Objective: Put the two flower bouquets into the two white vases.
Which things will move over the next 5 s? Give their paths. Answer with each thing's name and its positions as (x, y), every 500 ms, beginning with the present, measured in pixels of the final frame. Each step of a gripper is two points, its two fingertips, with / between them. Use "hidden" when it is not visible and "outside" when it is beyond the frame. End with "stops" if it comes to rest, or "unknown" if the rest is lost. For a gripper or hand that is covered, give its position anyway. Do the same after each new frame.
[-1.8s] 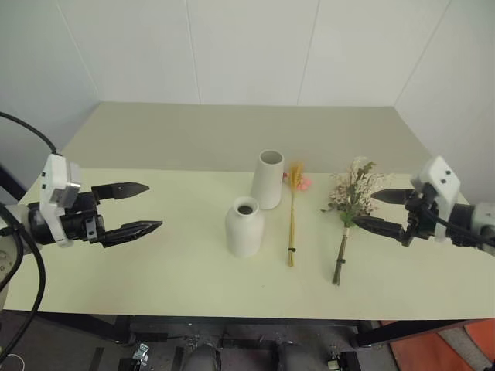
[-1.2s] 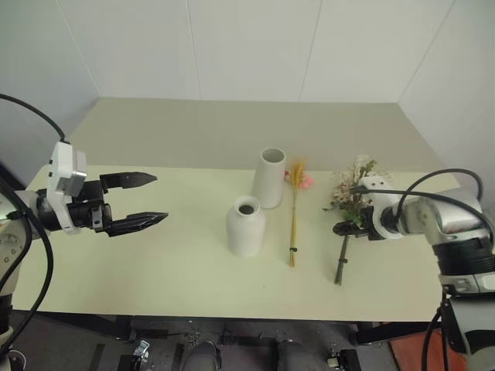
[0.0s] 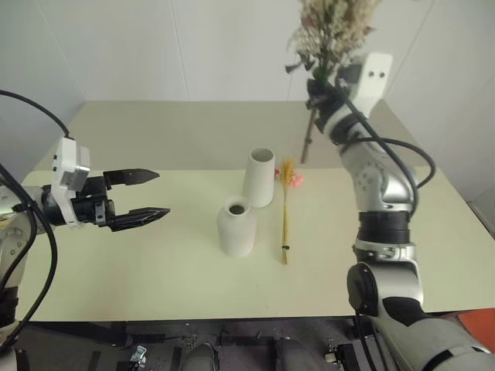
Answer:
dried rose and eucalyptus bouquet: (326, 53) (294, 62) (275, 88) (269, 94) stops
yellow wheat bouquet: (292, 207) (292, 207) (292, 207) (294, 206) (297, 205) (301, 204) (309, 202) (309, 202) (316, 192) (273, 150) (229, 108)
left gripper: (160, 175)/(171, 209) (161, 174)/(171, 210) (160, 176)/(170, 211) (156, 177)/(167, 212) (152, 178)/(164, 214) (148, 179)/(161, 216) (148, 178)/(160, 214) (151, 177)/(162, 213) stops
right gripper: (323, 80)/(309, 83) (296, 85)/(276, 88) (283, 113)/(255, 120) (292, 144)/(267, 155) (297, 171)/(276, 182) (302, 197)/(285, 209) (317, 200)/(302, 210) (312, 204)/(299, 212) (319, 193)/(305, 199) (276, 165)/(264, 168) (233, 136)/(224, 138)

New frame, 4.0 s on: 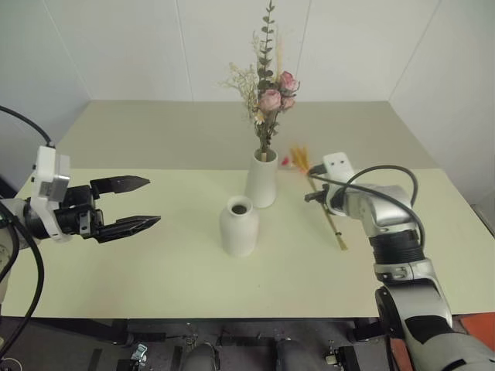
yellow wheat bouquet: (316, 192) (273, 150) (229, 108) (203, 101) (210, 172) (210, 172) (210, 172) (210, 172) (212, 171) (208, 151) (196, 104)
left gripper: (151, 182)/(162, 217) (152, 181)/(162, 217) (153, 180)/(162, 217) (152, 179)/(162, 215) (152, 177)/(162, 213) (154, 177)/(168, 208) (169, 176)/(187, 194) (195, 185)/(215, 181) (211, 185)/(229, 174) (211, 166)/(225, 159) (196, 133)/(203, 130)
right gripper: (319, 193)/(305, 199) (276, 165)/(264, 168) (233, 136)/(224, 138) (214, 124)/(204, 130) (237, 127)/(212, 144) (257, 140)/(234, 158) (249, 144)/(229, 158) (261, 142)/(241, 158) (274, 143)/(254, 161) (279, 148)/(260, 167) (283, 155)/(265, 174)

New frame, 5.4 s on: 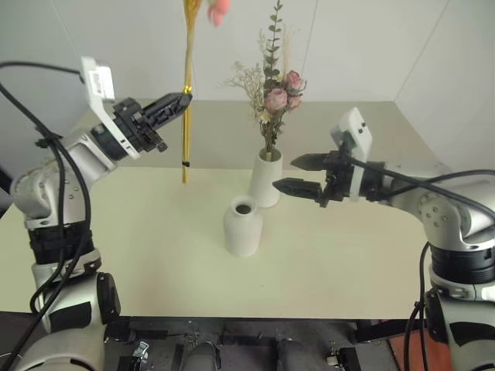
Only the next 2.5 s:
yellow wheat bouquet: (189, 58) (252, 53) (268, 83) (269, 109) (265, 147) (267, 147)
left gripper: (189, 95)/(193, 97) (251, 80)/(255, 84) (255, 134)/(260, 137) (238, 156)/(243, 166) (169, 194)/(180, 222) (135, 194)/(147, 230)
right gripper: (290, 162)/(272, 183) (312, 167)/(298, 193) (316, 169)/(302, 197) (320, 168)/(305, 195) (324, 177)/(309, 203) (333, 185)/(319, 209)

